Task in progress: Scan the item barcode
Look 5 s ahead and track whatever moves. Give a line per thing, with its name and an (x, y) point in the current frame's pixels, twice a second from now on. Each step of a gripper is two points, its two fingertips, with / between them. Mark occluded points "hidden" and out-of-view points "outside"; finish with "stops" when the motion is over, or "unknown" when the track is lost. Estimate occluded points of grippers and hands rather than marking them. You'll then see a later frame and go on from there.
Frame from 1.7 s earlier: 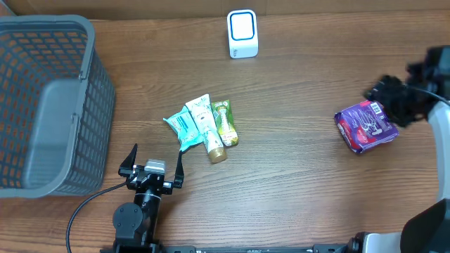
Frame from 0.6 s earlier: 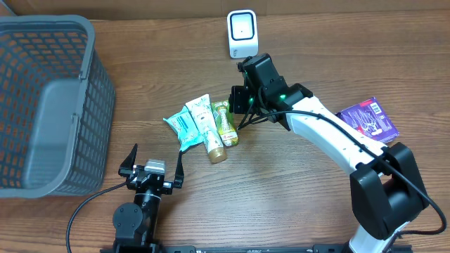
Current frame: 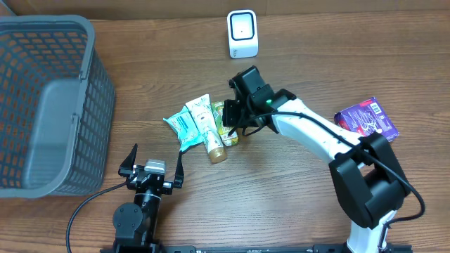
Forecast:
green snack pouch: (225, 123) (226, 123) (227, 124) (227, 124) (227, 124) (232, 123) (240, 123) (247, 122) (247, 123) (246, 120) (244, 119)
robot's right gripper: (226, 121)/(226, 121) (224, 123)/(224, 123) (228, 115)/(228, 115) (229, 112)/(229, 112) (225, 113)/(225, 113) (225, 115)/(225, 115) (226, 120)/(226, 120) (231, 132)/(231, 132) (239, 111)/(261, 107) (251, 134)/(271, 125) (253, 139)/(265, 131)

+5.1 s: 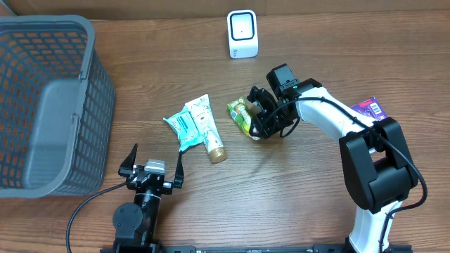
purple packet: (366, 126) (366, 126) (366, 126) (366, 126) (366, 126) (366, 126) (366, 126) (366, 126) (366, 126) (368, 126) (378, 131)
green snack pouch: (244, 119) (246, 118) (259, 86) (259, 22) (257, 12) (253, 15) (245, 17) (229, 28) (277, 50) (318, 115) (351, 108)
robot's right gripper: (254, 137)/(263, 131) (259, 132)/(260, 132) (279, 100)/(280, 99) (272, 37)/(272, 37) (271, 5)/(271, 5) (268, 23)/(268, 23) (263, 25)/(263, 25) (243, 47)/(243, 47) (297, 77)/(297, 77) (323, 124)/(323, 124) (346, 119)/(346, 119)

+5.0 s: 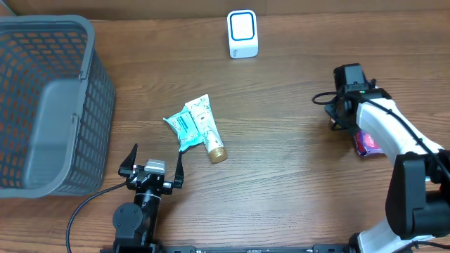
white tube with gold cap: (207, 129) (207, 129) (207, 129) (207, 128) (208, 128) (214, 126) (227, 123) (245, 118) (245, 118) (244, 118) (239, 120)
robot's right gripper: (346, 119)/(346, 119) (330, 99)/(353, 115) (258, 99)/(280, 102) (217, 127)/(236, 122) (210, 142)/(223, 136) (219, 136)/(219, 136) (242, 133)/(243, 133) (254, 126)/(282, 130) (247, 115)/(273, 121) (248, 126)/(261, 131) (237, 130)/(247, 134)

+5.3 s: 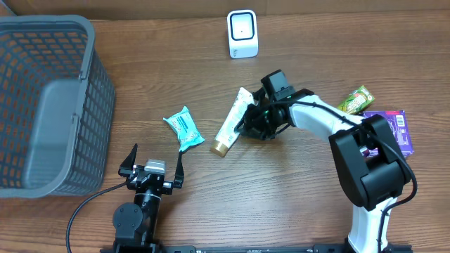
white tube with gold cap: (233, 122) (228, 124) (228, 125) (229, 127) (233, 138) (233, 142) (232, 143) (231, 144) (228, 143) (244, 122) (258, 106)
robot's right gripper: (236, 134)/(241, 137) (238, 118)/(254, 117) (223, 104)/(243, 98) (238, 104)/(259, 99) (260, 129)/(279, 120) (251, 130)/(274, 119) (244, 149)/(261, 133) (246, 159)/(258, 147) (247, 156)/(250, 154) (251, 138)/(251, 138) (264, 127)/(272, 128)

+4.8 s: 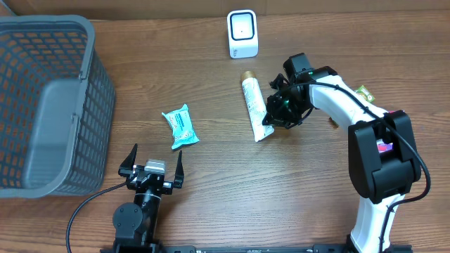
white tube with gold cap: (257, 106) (259, 107) (256, 106) (258, 109) (264, 94) (269, 65) (271, 37) (265, 13) (259, 14) (255, 27) (240, 52)
robot's right gripper: (267, 127)/(267, 127) (258, 118)/(273, 118) (255, 122)/(266, 122) (257, 121)/(257, 121) (264, 105)/(264, 105) (266, 110)/(267, 110) (275, 54)/(275, 54) (278, 31)/(279, 31) (273, 24)/(273, 24) (272, 36)/(272, 35) (257, 74)/(257, 74)

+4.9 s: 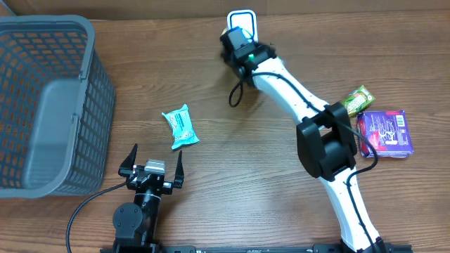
purple packet: (385, 134) (385, 134) (385, 134) (388, 137) (392, 140) stops
green snack pouch: (352, 105) (352, 105) (352, 107) (360, 112) (364, 112) stops
white tube with gold cap: (248, 47) (209, 72) (302, 86) (349, 96) (347, 97) (349, 102) stops
robot's right gripper: (267, 61)/(267, 61) (227, 88)/(227, 88) (315, 87)/(315, 87) (338, 103)/(351, 112) (307, 86)/(328, 97) (230, 94)/(255, 95) (189, 120)/(208, 116) (183, 132)/(196, 129) (187, 129)/(191, 128) (179, 127)/(187, 124) (193, 123)/(193, 123)

